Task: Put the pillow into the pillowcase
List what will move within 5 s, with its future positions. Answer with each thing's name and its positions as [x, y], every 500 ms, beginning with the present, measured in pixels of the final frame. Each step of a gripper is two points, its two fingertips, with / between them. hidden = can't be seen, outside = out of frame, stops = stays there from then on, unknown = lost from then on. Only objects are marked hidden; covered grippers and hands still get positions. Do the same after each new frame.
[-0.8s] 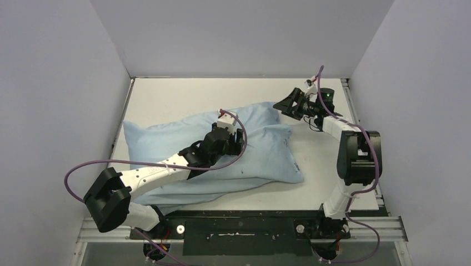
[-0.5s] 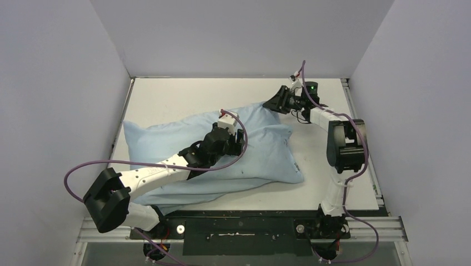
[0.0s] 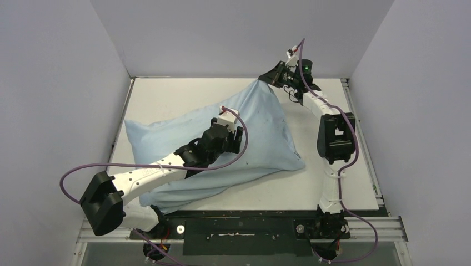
pillow in light blue pillowcase: [214, 147] [216, 141] [216, 141] [216, 141] [216, 141] [217, 142] [218, 142] [218, 142] [216, 133] [216, 123] [216, 123]
robot's left gripper: [227, 132]/[241, 138] [221, 130]/[236, 136] [235, 124]/[249, 132] [203, 116]/[219, 118] [161, 140]/[173, 131] [155, 115]/[167, 105] [178, 113]/[192, 109] [178, 142]/[193, 139] [163, 108]/[181, 104] [169, 108]/[187, 106] [183, 114]/[206, 120]
robot's right gripper: [260, 78]/[261, 79] [259, 73]/[265, 77] [285, 84]/[294, 91] [278, 130]/[284, 132] [280, 115]/[284, 117] [277, 106]/[284, 109] [270, 108]/[281, 110] [219, 180]/[226, 174] [205, 173]/[212, 167] [213, 156]/[222, 150] [249, 139]/[271, 134]

